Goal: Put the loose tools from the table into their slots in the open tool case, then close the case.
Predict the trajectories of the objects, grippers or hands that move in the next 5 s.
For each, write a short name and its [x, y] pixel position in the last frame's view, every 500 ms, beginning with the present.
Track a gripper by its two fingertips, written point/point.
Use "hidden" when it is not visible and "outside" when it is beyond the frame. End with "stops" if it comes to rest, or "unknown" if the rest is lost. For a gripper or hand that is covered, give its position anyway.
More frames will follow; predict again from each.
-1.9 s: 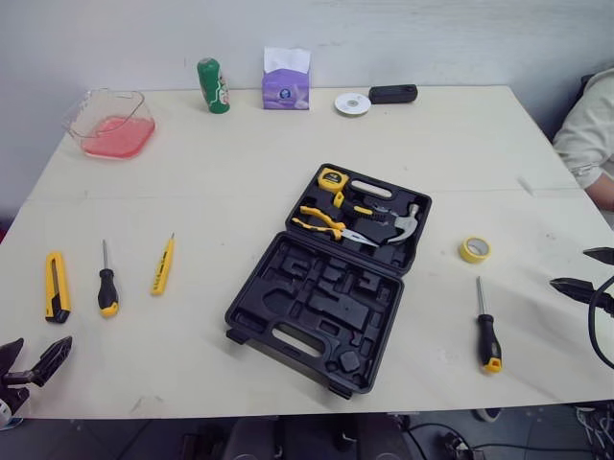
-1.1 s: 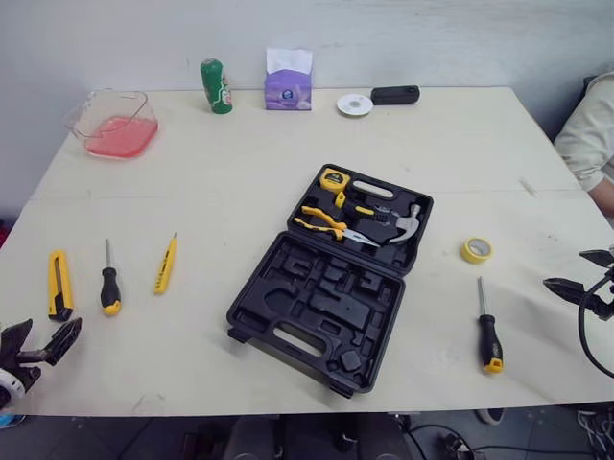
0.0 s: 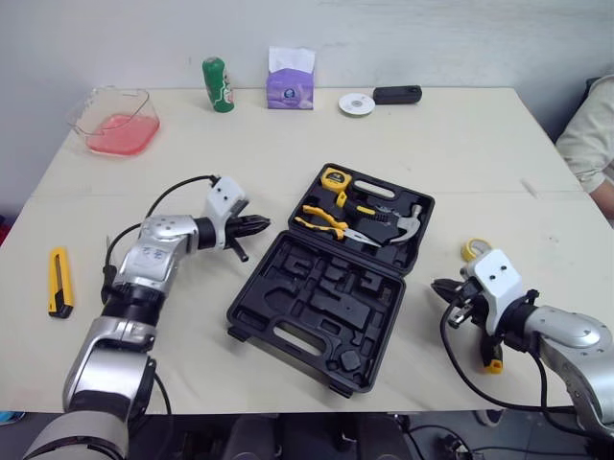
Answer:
black plastic tool case: [334, 276] [333, 275] [331, 277] [329, 279] [326, 281] stops
black and yellow flathead screwdriver: [110, 279] [110, 279] [108, 281] [105, 283] [102, 286] [98, 286] [94, 287] [95, 282] [151, 223] [266, 235] [314, 267]
black and yellow Phillips screwdriver: [488, 332] [488, 332] [485, 329] [480, 327] [476, 324] stops
yellow utility knife: [59, 282] [59, 282] [57, 284] [54, 287] [52, 290] [47, 291] [42, 292] hidden [44, 292] stops
yellow tape roll: [476, 251] [476, 251] [472, 250] [467, 249] [462, 247] [460, 247] [459, 247] hidden hidden [460, 247] [462, 249]
left gripper: [269, 218]/[271, 223] [283, 226]/[285, 231] [230, 254]/[240, 261] [166, 285]/[185, 294] [103, 315]/[130, 328] [95, 307]/[130, 311] [87, 299]/[129, 295] [92, 293]/[112, 292] [146, 230]/[155, 239] [249, 233]/[252, 247] [293, 261]/[293, 273]
right gripper: [435, 280]/[431, 285] [408, 275]/[405, 280] [435, 274]/[429, 285] [471, 275]/[461, 291] [508, 275]/[492, 297] [452, 248]/[442, 286] [397, 220]/[392, 274] [342, 212]/[341, 272] [335, 204]/[335, 265] [385, 247]/[375, 298] [415, 280]/[395, 325]

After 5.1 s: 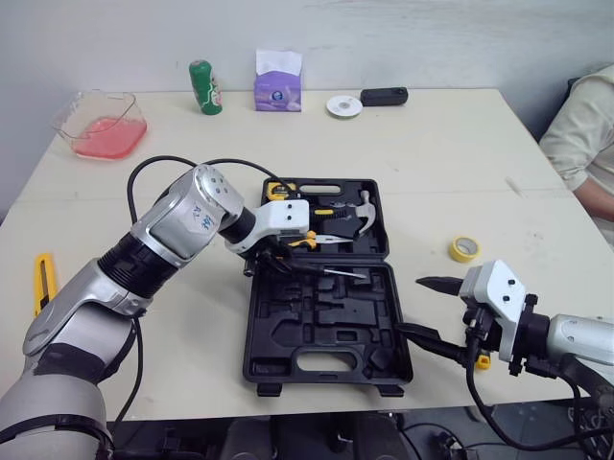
black and yellow flathead screwdriver: [311, 268] [308, 270] [304, 271] [304, 271] [305, 271] [305, 276] [305, 278] [303, 278] [296, 277] stops
yellow utility knife: [45, 287] [47, 286] [49, 286] [48, 287] [51, 286] [57, 289] [62, 291] [59, 292] [41, 298] stops
left gripper: [292, 261]/[292, 273] [289, 262]/[289, 275] [290, 253]/[288, 281] [300, 249]/[297, 280] [311, 266]/[312, 272] [308, 271]/[309, 276] [306, 273]/[306, 279] [269, 269]/[277, 279] [122, 273]/[148, 293] [51, 305]/[75, 318] [220, 250]/[237, 285]
right gripper: [415, 281]/[393, 326] [414, 274]/[392, 320] [412, 272]/[391, 318] [407, 271]/[388, 317] [401, 264]/[383, 312] [402, 267]/[383, 313] [402, 267]/[383, 312] [427, 266]/[406, 308] [526, 271]/[494, 304] [580, 287]/[542, 313] [525, 300]/[484, 322]

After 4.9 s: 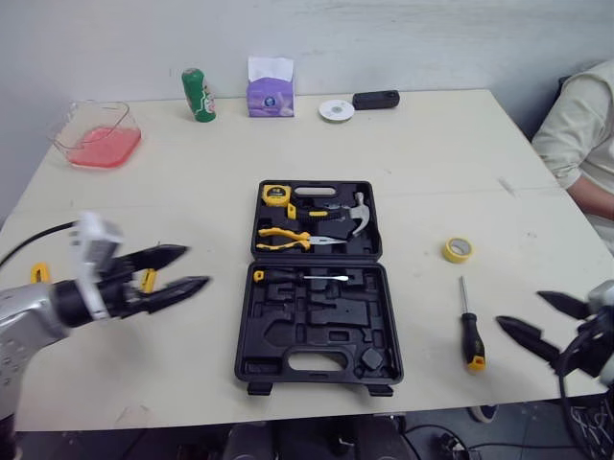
black and yellow Phillips screwdriver: [470, 329] [464, 325] [464, 317] [395, 290] [344, 288] [332, 294] stops
yellow utility knife: [41, 298] [33, 304] [31, 306] [32, 302] [31, 302] [28, 304] [29, 304] [29, 304] [28, 305] [30, 304] [33, 302]
yellow tape roll: [458, 250] [450, 247] [448, 247] [451, 248] [452, 247] [448, 245] [448, 245] [448, 245] [447, 245] [445, 248] [444, 251]
left gripper: [190, 248]/[212, 278] [304, 255]/[304, 306] [346, 259]/[336, 318] [292, 270]/[288, 321] [261, 274]/[263, 324] [259, 269]/[262, 318] [263, 269]/[267, 319] [270, 269]/[273, 319] [274, 266]/[277, 316] [277, 264]/[281, 314] [210, 289]/[224, 329]
right gripper: [535, 292]/[495, 318] [496, 322]/[452, 331] [476, 324]/[453, 327] [407, 290]/[396, 305] [354, 280]/[350, 296] [341, 284]/[339, 300] [336, 280]/[335, 298] [323, 269]/[321, 297] [316, 271]/[314, 295] [318, 285]/[316, 293] [372, 276]/[363, 288]

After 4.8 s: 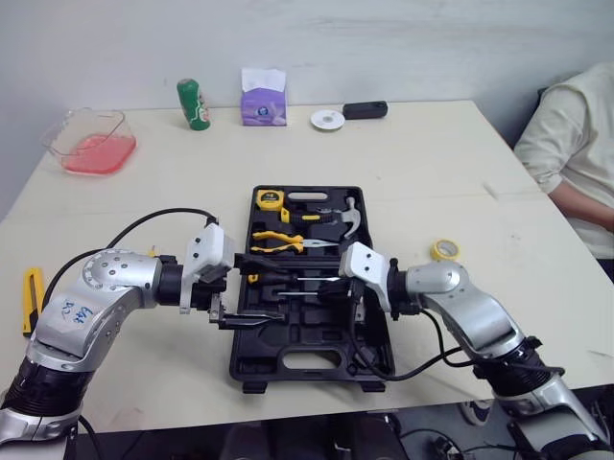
yellow voltage tester pen: [145, 278] [141, 279] [138, 280] [135, 281] [132, 283] [173, 284] [245, 285] [274, 302] [278, 306] stops
yellow utility knife: [34, 302] [32, 303] [29, 305] [25, 309] [21, 312] hidden hidden [15, 312] [18, 310] [21, 308] [22, 308]
left gripper: [280, 266]/[285, 317] [105, 323]/[132, 346] [17, 347]/[57, 352] [60, 324]/[98, 325] [104, 301]/[139, 298] [160, 288]/[184, 292] [224, 283]/[230, 300] [258, 292]/[258, 310] [265, 296]/[264, 313] [271, 293]/[269, 316] [288, 286]/[285, 320]
right gripper: [319, 287]/[317, 293] [452, 261]/[434, 281] [499, 243]/[476, 276] [419, 236]/[406, 280] [338, 229]/[337, 284] [320, 240]/[323, 299] [344, 262]/[346, 321] [355, 280]/[354, 339] [359, 284]/[356, 342] stops

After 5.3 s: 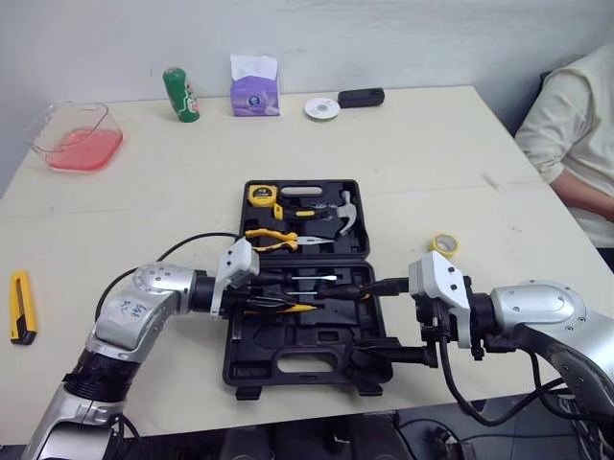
yellow utility knife: [22, 308] [23, 308] [22, 311] [24, 310] [16, 314] [11, 317] [17, 315] [79, 309] [280, 316] [297, 335] [302, 333]
left gripper: [295, 301]/[295, 306] [291, 304]/[291, 310] [284, 308]/[284, 313] [91, 304]/[129, 310] [0, 349]/[52, 333] [0, 341]/[34, 331] [7, 326]/[48, 311] [70, 315]/[86, 317] [262, 306]/[262, 334] [278, 328]/[279, 350] [296, 315]/[296, 352]
right gripper: [356, 289]/[352, 347] [356, 291]/[352, 349] [363, 289]/[358, 346] [488, 251]/[466, 284] [478, 221]/[457, 253] [337, 223]/[342, 279] [313, 232]/[319, 291] [322, 237]/[326, 297] [358, 275]/[360, 335] [379, 317]/[378, 376] [384, 315]/[383, 372]

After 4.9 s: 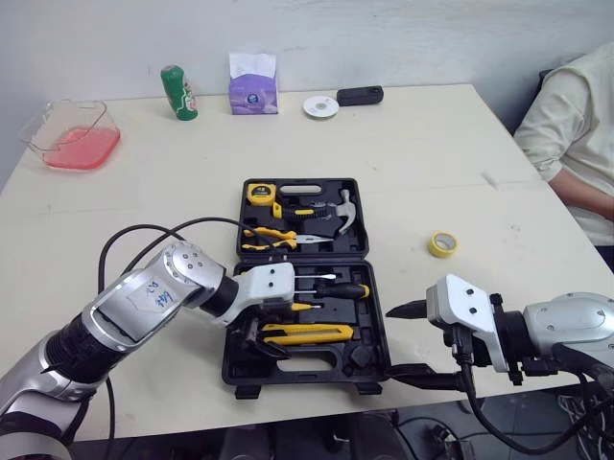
yellow tape roll: [442, 244] [439, 243] [440, 245] [439, 247] [438, 247] [438, 246] [436, 242] [433, 240] [429, 238] [404, 268] [349, 347]
left gripper: [291, 314]/[291, 356] [319, 315]/[317, 336] [306, 334]/[304, 341] [273, 293]/[277, 311] [201, 267]/[217, 289] [167, 256]/[188, 284] [277, 236]/[280, 287] [324, 228]/[322, 288] [328, 228]/[327, 288] [322, 254]/[316, 315] [305, 319]/[292, 380]
right gripper: [385, 314]/[384, 372] [381, 315]/[381, 373] [381, 310]/[381, 368] [426, 289]/[413, 335] [506, 284]/[477, 316] [555, 283]/[523, 306] [482, 251]/[472, 276] [440, 236]/[440, 262] [426, 234]/[425, 255] [403, 269]/[398, 283] [351, 350]/[343, 368]

